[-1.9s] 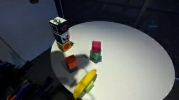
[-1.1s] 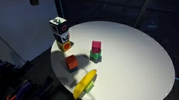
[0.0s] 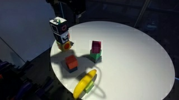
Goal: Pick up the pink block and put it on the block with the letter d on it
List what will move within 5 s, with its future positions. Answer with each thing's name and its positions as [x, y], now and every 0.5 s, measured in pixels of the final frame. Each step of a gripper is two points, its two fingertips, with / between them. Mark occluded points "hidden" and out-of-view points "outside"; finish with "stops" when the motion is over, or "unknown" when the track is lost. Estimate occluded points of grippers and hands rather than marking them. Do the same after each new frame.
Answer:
gripper: [75, 24]/[59, 17] [85, 27]/[69, 22] [93, 31]/[76, 27] [98, 33]/[81, 29] [98, 34]/[82, 30] [103, 39]/[86, 36] [101, 45]/[86, 42] [103, 42]/[89, 40] [105, 43]/[91, 40] [105, 44]/[91, 42] [103, 46]/[93, 44]

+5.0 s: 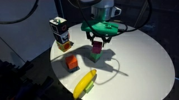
pink block: [97, 47] [99, 44] [100, 42] [91, 40] [82, 43] [78, 47] [77, 47] [77, 43] [77, 42] [74, 39] [73, 37]
gripper: [103, 46]/[93, 44] [102, 46]/[94, 44] [105, 41]/[97, 39] [96, 39]/[89, 37] [87, 43]/[79, 40] [82, 46]/[76, 44] [81, 47]/[74, 45] [82, 42]/[75, 41] [82, 42]/[74, 40] [80, 40]/[72, 38] [78, 35]/[69, 33]

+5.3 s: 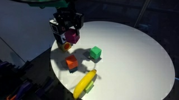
pink block: [72, 36] [71, 33] [70, 28] [68, 20] [64, 14] [59, 13] [54, 12] [54, 13] [53, 13] [54, 14] [55, 15]
gripper: [78, 35]/[69, 34] [76, 34]/[68, 32] [76, 27]/[67, 26] [73, 17]/[65, 17] [69, 11]/[61, 11] [64, 11]/[57, 10] [60, 11]/[52, 10] [58, 11]/[51, 10] [58, 13]/[51, 11] [58, 13]/[52, 12] [60, 13]/[54, 12]

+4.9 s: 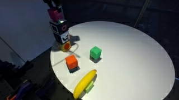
pink block: [55, 14] [56, 15] [58, 16] [60, 16] stops
gripper: [60, 13]/[54, 12] [61, 13]/[55, 12] [61, 14]/[55, 13] [63, 13]/[53, 11] [63, 13]/[53, 11] [63, 13]/[53, 11] [62, 13]/[52, 11] [62, 13]/[52, 11] [62, 12]/[52, 10] [62, 9]/[51, 8] [58, 7]/[46, 5]

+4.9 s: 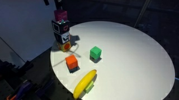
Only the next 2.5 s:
gripper: [60, 7]/[48, 6] [52, 6]/[40, 4] [44, 3]/[32, 1] outside outside outside

